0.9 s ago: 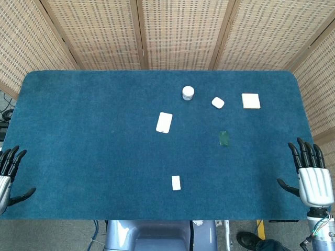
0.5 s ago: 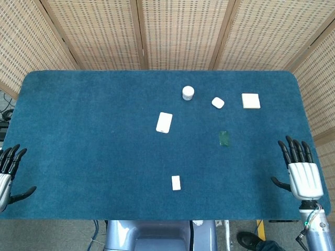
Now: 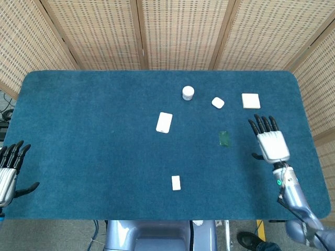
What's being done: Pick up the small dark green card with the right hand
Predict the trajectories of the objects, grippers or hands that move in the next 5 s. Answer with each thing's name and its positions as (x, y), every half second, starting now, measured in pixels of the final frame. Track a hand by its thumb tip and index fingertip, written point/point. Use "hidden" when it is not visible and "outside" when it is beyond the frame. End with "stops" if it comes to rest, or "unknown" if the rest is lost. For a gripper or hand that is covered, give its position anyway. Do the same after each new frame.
right robot hand: (252, 154)/(249, 120) (234, 148)/(227, 118) (230, 149)/(221, 121) (226, 145)/(218, 119) (223, 138)/(217, 110) (222, 137)/(214, 108) (222, 143)/(216, 122) (223, 144)/(218, 127) (223, 143)/(219, 129) (224, 142)/(220, 130) (224, 140)/(221, 132)

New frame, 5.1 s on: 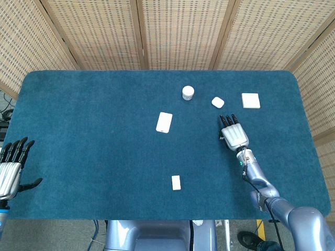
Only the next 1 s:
small dark green card: (224, 136) (224, 135) (227, 115)
right robot hand: (224, 140)/(221, 133) (225, 139)/(221, 132) (231, 119)/(228, 111)

